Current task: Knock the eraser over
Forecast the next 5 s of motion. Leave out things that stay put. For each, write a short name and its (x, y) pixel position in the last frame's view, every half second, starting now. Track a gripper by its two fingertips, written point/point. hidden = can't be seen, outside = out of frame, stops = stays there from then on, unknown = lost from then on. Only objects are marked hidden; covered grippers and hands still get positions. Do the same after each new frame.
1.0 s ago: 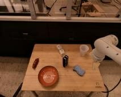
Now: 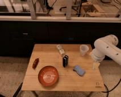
black eraser with white stripes: (65, 61) (65, 61) (65, 61) (65, 61) (65, 61) (65, 61) (65, 61) (65, 61) (65, 61) (59, 60) (59, 60)
robot's right gripper: (94, 70)/(90, 57) (94, 70)/(90, 57) (89, 71)/(85, 58) (84, 72)/(80, 59) (81, 68)/(79, 63) (78, 65)/(78, 64) (75, 64)/(75, 63) (71, 62)/(71, 62) (68, 62)/(68, 61) (67, 61)/(67, 61) (65, 60)/(65, 60)

